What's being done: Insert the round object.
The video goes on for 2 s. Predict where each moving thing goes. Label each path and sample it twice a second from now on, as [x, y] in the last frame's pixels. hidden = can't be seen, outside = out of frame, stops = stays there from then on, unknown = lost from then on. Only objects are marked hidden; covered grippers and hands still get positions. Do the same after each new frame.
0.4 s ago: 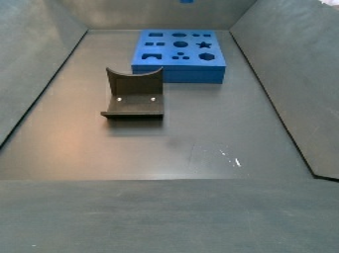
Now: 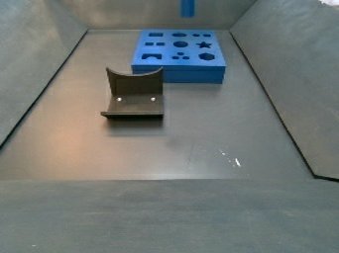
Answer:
blue round peg: [188, 8] [179, 19] [179, 23] [185, 23] [181, 24]

